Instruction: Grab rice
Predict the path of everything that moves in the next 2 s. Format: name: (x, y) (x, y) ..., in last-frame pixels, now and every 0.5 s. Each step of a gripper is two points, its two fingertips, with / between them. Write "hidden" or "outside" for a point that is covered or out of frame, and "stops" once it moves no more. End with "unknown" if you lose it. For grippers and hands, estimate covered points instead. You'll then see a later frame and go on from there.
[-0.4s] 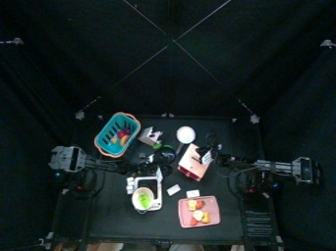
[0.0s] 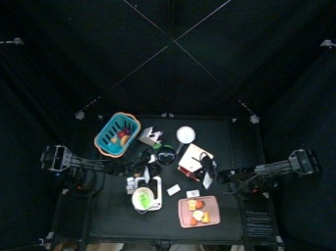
left gripper: (160, 168)/(160, 171) (145, 164)/(145, 167) (141, 164)/(141, 167) (138, 164)/(138, 167) (138, 164)/(138, 167)
right gripper: (194, 174)/(194, 171) (197, 185)/(198, 180) (193, 190)/(194, 182) (189, 195)/(190, 183) (187, 197)/(188, 185)

